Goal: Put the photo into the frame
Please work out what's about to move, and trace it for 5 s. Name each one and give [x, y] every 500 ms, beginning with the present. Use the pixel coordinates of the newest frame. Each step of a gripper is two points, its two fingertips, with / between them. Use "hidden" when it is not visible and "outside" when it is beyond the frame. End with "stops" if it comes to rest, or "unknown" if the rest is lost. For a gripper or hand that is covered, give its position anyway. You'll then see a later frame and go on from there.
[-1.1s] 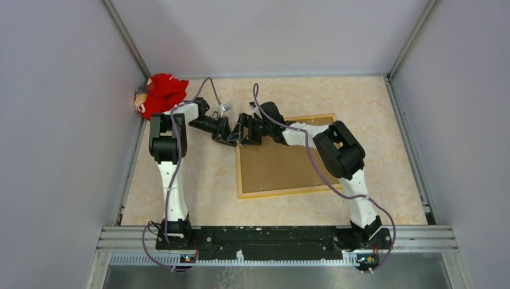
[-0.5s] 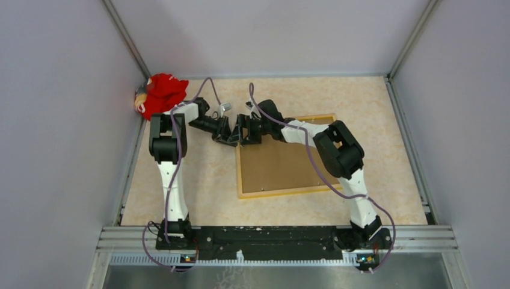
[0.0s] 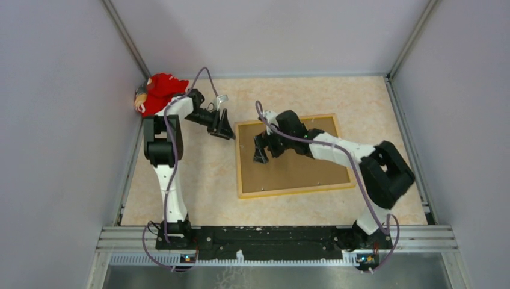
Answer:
yellow picture frame with photo: [290, 154] [290, 154] [296, 157] [286, 152] [276, 148] [275, 145] [273, 138] [272, 134] [270, 133] [267, 130] [261, 132]
robot's left gripper: [230, 138]/[235, 137] [221, 132]/[227, 133] [217, 133]/[222, 135] [210, 141]/[213, 159] [209, 140]/[211, 164] [219, 139]/[218, 146] [219, 132]/[218, 137] [218, 130]/[218, 135] [218, 130]/[217, 135] [213, 106]/[217, 131] [186, 76]/[202, 97]
robot's right gripper: [254, 160]/[267, 150] [266, 197]/[272, 182] [269, 191]/[269, 190] [241, 159]/[241, 158] [232, 150]/[233, 150] [230, 148]/[231, 147] [253, 148]/[264, 129] [269, 157]/[277, 132] [274, 152]/[277, 137] [270, 139]/[272, 135] [263, 106]/[266, 103]

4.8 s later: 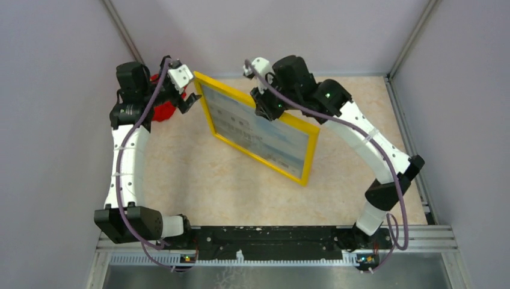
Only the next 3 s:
yellow picture frame with photo: [257, 129] [269, 136] [273, 146] [273, 153] stops
robot's left gripper: [186, 72]/[202, 95] [189, 86]/[204, 104] [193, 110]/[207, 122] [196, 120]/[209, 130] [197, 124]/[211, 132] [198, 147]/[215, 152] [198, 139]/[216, 145]
robot's right gripper: [258, 110]/[261, 107] [283, 112]/[286, 112] [302, 141]/[304, 142] [302, 142]/[310, 146] [321, 139]/[340, 147] [367, 136]/[387, 150] [360, 138]/[381, 148]

